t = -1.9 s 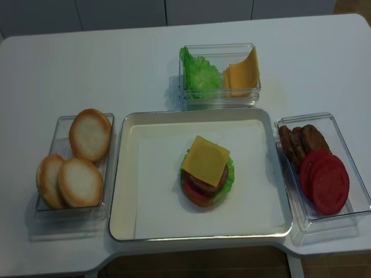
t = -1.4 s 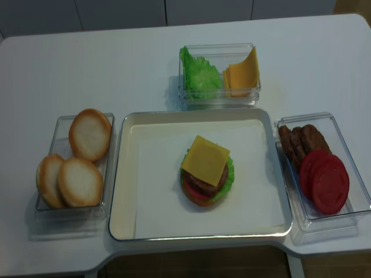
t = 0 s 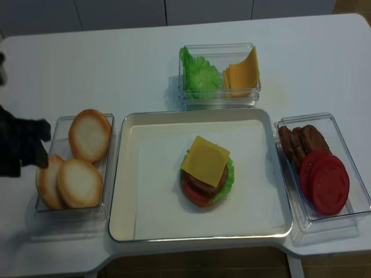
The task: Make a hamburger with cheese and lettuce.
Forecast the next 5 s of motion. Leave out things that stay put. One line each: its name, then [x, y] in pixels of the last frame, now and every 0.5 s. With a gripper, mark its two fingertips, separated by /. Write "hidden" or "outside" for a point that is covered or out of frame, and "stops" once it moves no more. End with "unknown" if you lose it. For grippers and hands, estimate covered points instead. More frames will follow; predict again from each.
sesame top bun: [54, 181] [54, 181] [54, 181] [54, 181] [56, 181] [56, 181] [48, 171] [37, 143] [54, 121] [104, 114] [175, 111]
black robot gripper: [46, 167]/[24, 170] [50, 170]/[28, 174] [53, 174]/[33, 179] [55, 178]/[37, 183] [51, 180]/[40, 183] [50, 180]/[40, 182] [40, 169]/[29, 170] [27, 140]/[16, 142] [43, 118]/[32, 121] [96, 110]/[87, 115] [175, 109]/[169, 118]

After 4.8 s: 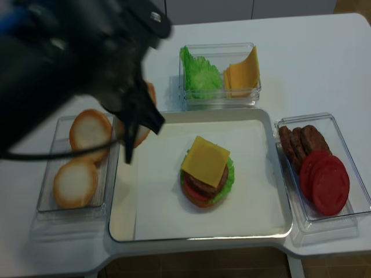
sesame top bun: [134, 115] [195, 113] [209, 123] [216, 133] [219, 126] [220, 113] [219, 125] [216, 135] [212, 130] [209, 126] [202, 135]
black robot gripper: [129, 110]/[121, 116] [197, 111]/[193, 122] [212, 120]/[209, 132] [219, 130]/[217, 142] [221, 123]/[219, 136] [222, 111]/[220, 123] [222, 123]/[220, 135] [218, 132]/[217, 145] [215, 128]/[213, 141] [211, 124]/[210, 137] [204, 133]/[203, 146]

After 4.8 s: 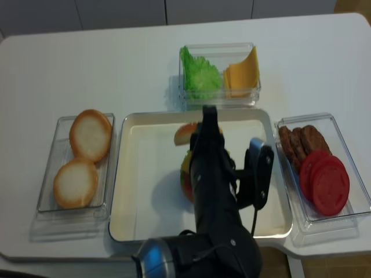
sesame top bun: [199, 135] [206, 136] [207, 146] [208, 150] [209, 154] [208, 158] [213, 165] [215, 171] [214, 169] [212, 167] [209, 163]
black robot gripper: [201, 133]/[200, 145] [208, 134]/[207, 146] [211, 145]/[210, 158] [212, 150]/[211, 162] [213, 155]/[212, 167] [211, 161]/[210, 173] [218, 170]/[217, 181] [220, 174]/[219, 186] [217, 171]/[216, 183] [214, 168]/[213, 180] [209, 164]/[209, 176]

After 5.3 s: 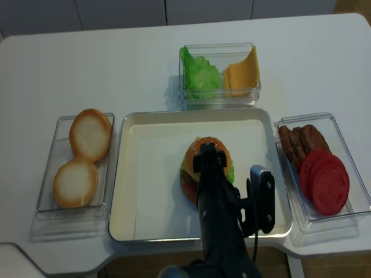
black robot gripper: [207, 162]/[207, 174] [205, 159]/[205, 171] [203, 155]/[203, 168] [204, 154]/[204, 171] [205, 153]/[206, 175] [192, 148]/[192, 172] [163, 138]/[160, 161] [126, 128]/[122, 149] [63, 118]/[57, 133] outside outside

